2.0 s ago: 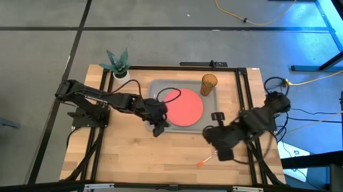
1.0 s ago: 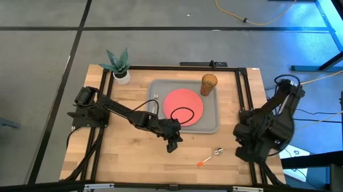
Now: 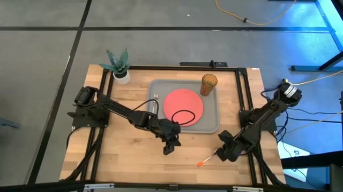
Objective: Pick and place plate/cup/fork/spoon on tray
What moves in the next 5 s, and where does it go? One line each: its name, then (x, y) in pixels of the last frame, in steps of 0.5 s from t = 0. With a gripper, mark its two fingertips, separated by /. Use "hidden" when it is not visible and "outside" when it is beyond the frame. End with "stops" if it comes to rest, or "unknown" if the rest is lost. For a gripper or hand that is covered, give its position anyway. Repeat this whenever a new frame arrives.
spoon with orange handle: (211, 157) (208, 157) (206, 156) (199, 152) (198, 152) (198, 152) (198, 152) (198, 152) (198, 152) (197, 152) (193, 151)
robot's left gripper: (181, 145)/(181, 145) (181, 145)/(181, 145) (180, 146)/(180, 146) (180, 146)/(180, 146) (181, 145)/(181, 145) (181, 144)/(181, 145) (181, 142)/(182, 144) (181, 142)/(182, 144) (178, 149)/(179, 150) (176, 154)/(177, 155) (176, 153)/(177, 155)
robot's right gripper: (224, 150)/(224, 150) (216, 154)/(216, 154) (211, 151)/(211, 151) (202, 148)/(202, 148) (201, 153)/(201, 153) (210, 145)/(210, 145) (212, 140)/(212, 140) (210, 148)/(210, 148) (203, 155)/(203, 155) (200, 156)/(200, 156) (192, 155)/(192, 155)

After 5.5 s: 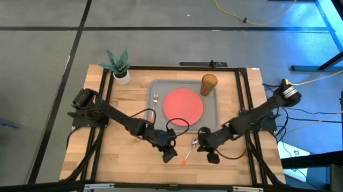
robot's left gripper: (176, 153)/(177, 155) (181, 148)/(182, 150) (191, 150)/(192, 153) (189, 151)/(190, 153) (189, 153)/(190, 155) (190, 149)/(192, 151) (191, 148)/(192, 150) (191, 150)/(192, 152) (191, 147)/(192, 149) (190, 146)/(191, 148) (188, 148)/(189, 149)
robot's right gripper: (198, 152)/(198, 152) (203, 147)/(203, 147) (213, 139)/(213, 139) (216, 137)/(216, 137) stops

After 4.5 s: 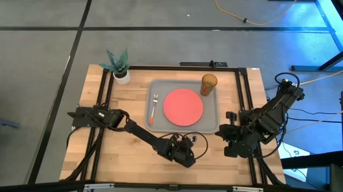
spoon with orange handle: (188, 148) (188, 148) (189, 149) (189, 149) hidden hidden hidden (177, 128) (180, 133) stops
robot's left gripper: (190, 146)/(191, 148) (188, 148)/(189, 149) (188, 148)/(188, 148) (188, 148)/(188, 148) (186, 146)/(186, 146) (186, 148)/(186, 148) (185, 142)/(185, 142) (179, 127)/(179, 127) (173, 114)/(173, 114) (168, 111)/(168, 111) (157, 113)/(157, 113)
robot's right gripper: (216, 135)/(216, 135) (216, 135)/(216, 135) (216, 135)/(216, 135) (216, 135)/(216, 135) (216, 135)/(216, 135) (216, 135)/(216, 135) (216, 135)/(216, 135) (216, 136)/(216, 136) (217, 136)/(217, 136) (205, 138)/(206, 136) (187, 140)/(188, 137)

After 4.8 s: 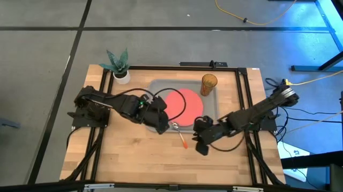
robot's left gripper: (161, 112)/(161, 112) (155, 112)/(155, 112) (155, 112)/(155, 112) (155, 112)/(155, 112) (153, 112)/(153, 112) (152, 112)/(152, 112) (146, 111)/(146, 111) (143, 112)/(143, 112) (143, 116)/(143, 119) (148, 123)/(147, 125) (151, 126)/(150, 129)
robot's right gripper: (193, 139)/(194, 136) (181, 141)/(183, 139) (180, 139)/(182, 137) (181, 138)/(181, 138) (175, 142)/(176, 141) (174, 127)/(174, 127) (169, 125)/(169, 125) (166, 122)/(166, 122) (166, 122)/(166, 122) (166, 124)/(167, 124) (167, 125)/(167, 125)

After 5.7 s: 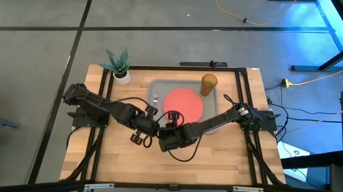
spoon with orange handle: hidden hidden hidden (162, 133) (160, 128) (159, 118) (160, 121) (163, 121) (166, 122) (168, 121) (169, 119)
robot's left gripper: (151, 126)/(151, 126) (150, 126)/(149, 126) (144, 125)/(144, 125) (148, 126)/(148, 126) (152, 120)/(152, 120) (153, 108)/(153, 108) (153, 112)/(153, 112) (154, 112)/(154, 112) (156, 113)/(156, 113) (160, 112)/(160, 112) (160, 113)/(160, 113)
robot's right gripper: (166, 125)/(166, 125) (167, 128)/(167, 126) (166, 126)/(166, 124) (178, 126)/(178, 124) (187, 121)/(187, 119) stops

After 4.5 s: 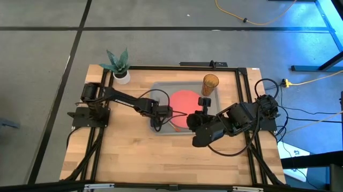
robot's left gripper: (160, 112)/(160, 112) (160, 113)/(160, 113) (161, 110)/(160, 110) (161, 111)/(161, 111) (161, 112)/(160, 113) (161, 110)/(160, 110) (161, 110)/(160, 110) (162, 107)/(161, 108) (161, 108)/(161, 108) stops

